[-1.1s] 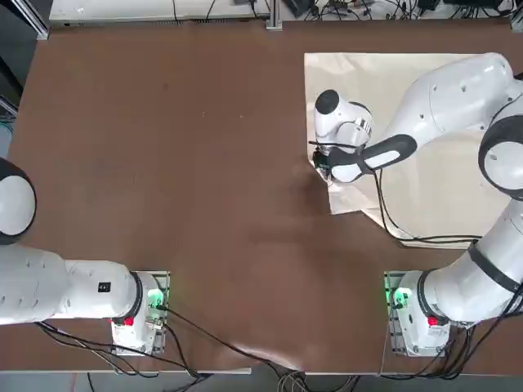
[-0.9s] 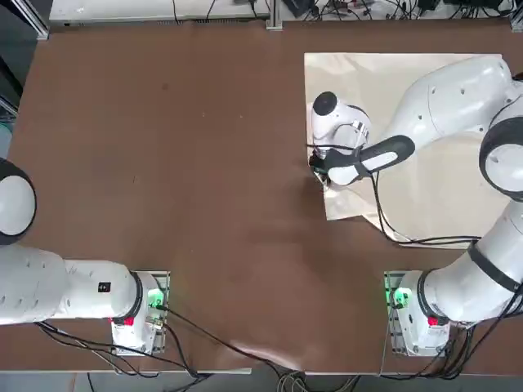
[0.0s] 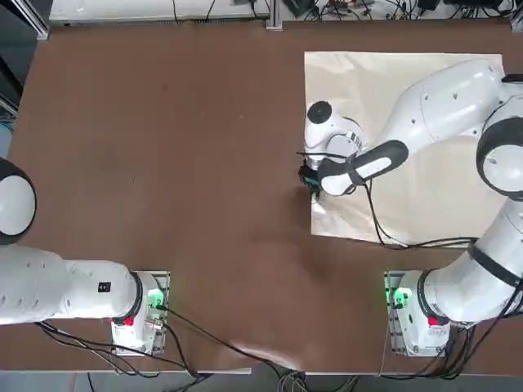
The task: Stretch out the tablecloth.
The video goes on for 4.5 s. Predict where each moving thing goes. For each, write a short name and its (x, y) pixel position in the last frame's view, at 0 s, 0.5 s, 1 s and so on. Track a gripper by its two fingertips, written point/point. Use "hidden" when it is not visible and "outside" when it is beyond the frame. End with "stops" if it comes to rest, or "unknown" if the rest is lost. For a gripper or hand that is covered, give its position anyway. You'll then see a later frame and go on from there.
right gripper: (314, 197)/(317, 198) (303, 192)/(315, 198) (294, 181)/(314, 189) (291, 151)/(312, 159) (304, 137)/(326, 143) (328, 102)/(352, 104) (354, 58)/(380, 57) (384, 19)/(413, 16) outside outside

